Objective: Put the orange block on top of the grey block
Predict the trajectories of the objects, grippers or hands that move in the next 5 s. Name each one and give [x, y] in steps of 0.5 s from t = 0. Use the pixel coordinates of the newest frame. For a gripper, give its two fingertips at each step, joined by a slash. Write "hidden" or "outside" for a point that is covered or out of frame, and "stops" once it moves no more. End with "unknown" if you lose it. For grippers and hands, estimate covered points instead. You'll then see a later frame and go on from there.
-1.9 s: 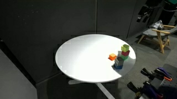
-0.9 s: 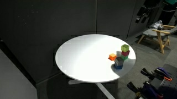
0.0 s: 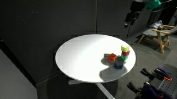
gripper: [132, 25]/[126, 28] [126, 30]/[120, 33] [124, 36]/[118, 39] [122, 40]/[115, 43] [120, 43]/[113, 47] [119, 47]/[113, 50] [120, 48]/[113, 51] [120, 48]/[113, 51] [119, 48]/[113, 52] [118, 48]/[112, 52] [116, 49]/[110, 52]

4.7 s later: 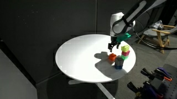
gripper: [117, 48]/[111, 52] [116, 49]/[110, 53] [115, 51]/[109, 54] [114, 51]/[109, 55] [114, 52]/[109, 55] [115, 52]/[109, 56] [115, 53]/[110, 56] [115, 53]/[110, 57] [115, 53]/[110, 56] [116, 53]/[110, 56] [115, 54]/[111, 56]

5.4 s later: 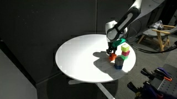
orange block: [113, 57] [112, 56] [112, 54] [112, 51] [112, 50] [113, 49] [116, 48] [121, 49] [123, 52] [122, 54] [122, 54]
gripper: [114, 54]/[111, 56] [114, 53]/[111, 55] [114, 51]/[111, 53] [113, 49]/[110, 51] [113, 47]/[110, 49] [114, 46]/[111, 48] [118, 45]/[115, 48] [123, 46]/[120, 49] [125, 49]/[121, 52] [124, 50]/[120, 53] [124, 51]/[119, 53]

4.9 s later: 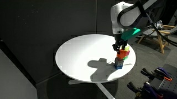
gripper: [124, 51]/[119, 53] [123, 51]/[119, 53] [123, 51]/[118, 54] [122, 52]/[117, 54] [121, 52]/[117, 55] [121, 53]/[117, 55] [122, 53]/[117, 55] [122, 53]/[117, 55] [123, 51]/[116, 55] [123, 50]/[115, 54] [121, 46]/[114, 50]

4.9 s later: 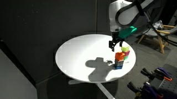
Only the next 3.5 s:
gripper: [121, 46]/[114, 51] [122, 43]/[115, 48] [127, 41]/[120, 46] [131, 37]/[124, 42] [133, 34]/[126, 38] [138, 33]/[130, 37] [140, 34]/[132, 38] [140, 34]/[132, 38]

